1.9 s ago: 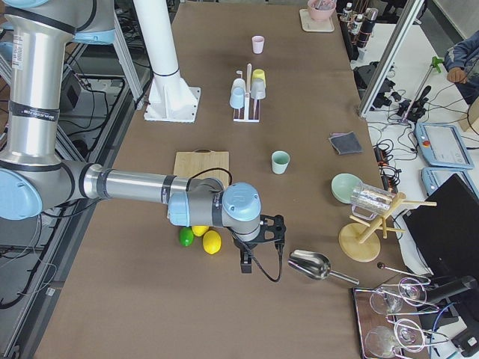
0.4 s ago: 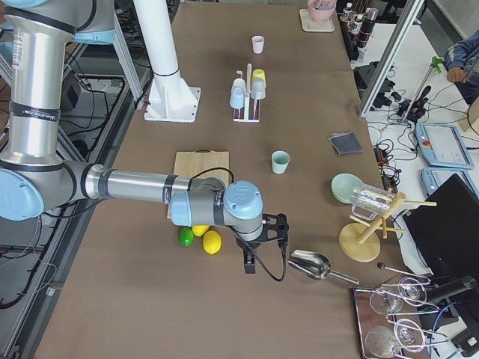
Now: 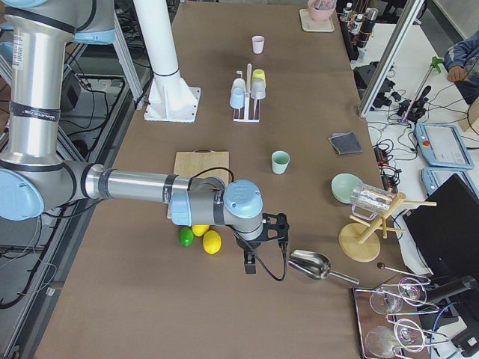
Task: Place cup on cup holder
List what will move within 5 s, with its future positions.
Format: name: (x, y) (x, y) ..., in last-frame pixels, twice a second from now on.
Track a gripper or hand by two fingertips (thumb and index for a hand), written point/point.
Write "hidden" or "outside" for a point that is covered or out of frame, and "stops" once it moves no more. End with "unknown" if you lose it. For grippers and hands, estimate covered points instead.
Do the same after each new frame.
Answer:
bystander's hand: (466, 74)/(465, 80) (477, 52)/(478, 56) outside outside outside outside outside (476, 65)/(478, 68) (475, 64)/(477, 68) stops
robot's left gripper: outside outside outside outside/(279, 4) outside/(289, 8) (287, 15)/(285, 23) (278, 31)/(276, 39) (276, 36)/(271, 43) (274, 40)/(270, 47) (270, 43)/(265, 50) (266, 43)/(262, 50)
robot's right gripper: (252, 239)/(253, 267) (254, 233)/(255, 261) (261, 217)/(265, 243) (275, 187)/(283, 209) (280, 162)/(292, 178) (280, 149)/(294, 162) (291, 138)/(306, 148) (292, 137)/(308, 145) (283, 145)/(301, 152) (276, 153)/(294, 160) (271, 160)/(289, 166)

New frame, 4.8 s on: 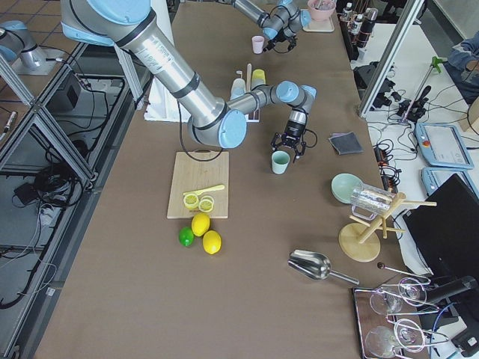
mint green cup: (280, 162) (278, 165) (276, 168) (274, 171) (271, 178) (272, 176) (273, 174) (270, 169) (266, 163) (266, 158) (272, 155)
pink cup: (257, 44) (257, 44) (257, 44) (257, 44) (257, 44) (257, 44) (256, 43) (263, 36) (270, 30) (278, 25) (288, 27)
bystander's hand: (472, 64)/(474, 69) (472, 63)/(473, 69) (471, 63)/(472, 69) (471, 63)/(471, 69) (470, 62)/(470, 69) (470, 61)/(471, 68) (471, 61)/(472, 66) (472, 57)/(474, 63) (472, 53)/(476, 59) (473, 51)/(477, 57) outside
robot's left gripper: (268, 43)/(263, 50) (264, 43)/(260, 51) (262, 44)/(258, 52) (260, 45)/(256, 53) (260, 45)/(256, 53) (259, 46)/(255, 53) (256, 45)/(254, 51) (258, 40)/(256, 46) (270, 30)/(266, 36) (282, 27)/(277, 32) (297, 22)/(290, 28)
robot's right gripper: (273, 157)/(291, 163) (269, 163)/(287, 170) (264, 169)/(282, 175) (263, 171)/(280, 177) (267, 170)/(280, 174) (270, 169)/(284, 174) (270, 165)/(284, 171) (269, 155)/(283, 161) (262, 152)/(276, 158) (261, 147)/(275, 153) (273, 145)/(287, 148)

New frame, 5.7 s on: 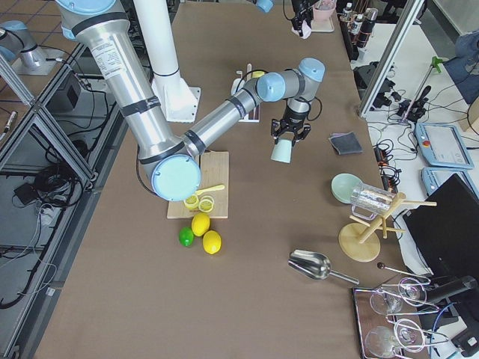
mint green cup: (282, 150) (287, 133) (292, 115) (293, 100) (285, 85) (275, 80) (266, 80) (258, 83) (258, 85) (258, 86) (258, 90)
pink cup: (302, 29) (289, 32) (277, 34) (266, 30) (254, 34) (244, 46) (237, 60) hidden hidden hidden hidden
robot's left gripper: (309, 31)/(302, 36) (301, 36)/(293, 39) (286, 37)/(276, 38) (276, 27)/(264, 26) (262, 31)/(251, 30) (251, 44)/(240, 45) (248, 55)/(237, 56) (248, 59)/(238, 60) (249, 60)/(238, 61) stops
robot's right gripper: (276, 143)/(291, 145) (283, 128)/(298, 131) (286, 106)/(302, 109) (288, 89)/(303, 94) (281, 74)/(294, 80) (271, 69)/(282, 74) (262, 71)/(273, 76) (254, 75)/(264, 79) (253, 77)/(264, 81) stops

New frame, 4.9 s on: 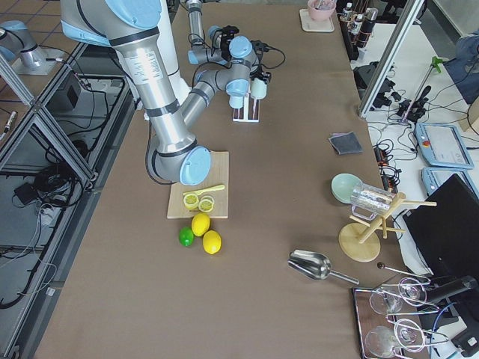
mint green cup: (258, 87) (258, 97) stops
robot's left gripper: (249, 62)/(238, 64) (249, 63)/(238, 65) (250, 62)/(235, 64) (255, 59)/(240, 63) (281, 48)/(267, 52) (306, 21)/(295, 26) (300, 17)/(293, 23) (282, 13)/(279, 20) (277, 3)/(275, 12) outside outside
robot's right gripper: (254, 79)/(266, 82) (251, 78)/(268, 82) (251, 78)/(268, 83) (252, 77)/(269, 83) (255, 83)/(272, 91) (275, 109)/(291, 118) (284, 145)/(297, 158) (276, 198)/(281, 219) (263, 240)/(257, 266) (267, 235)/(262, 261) (271, 226)/(269, 252)

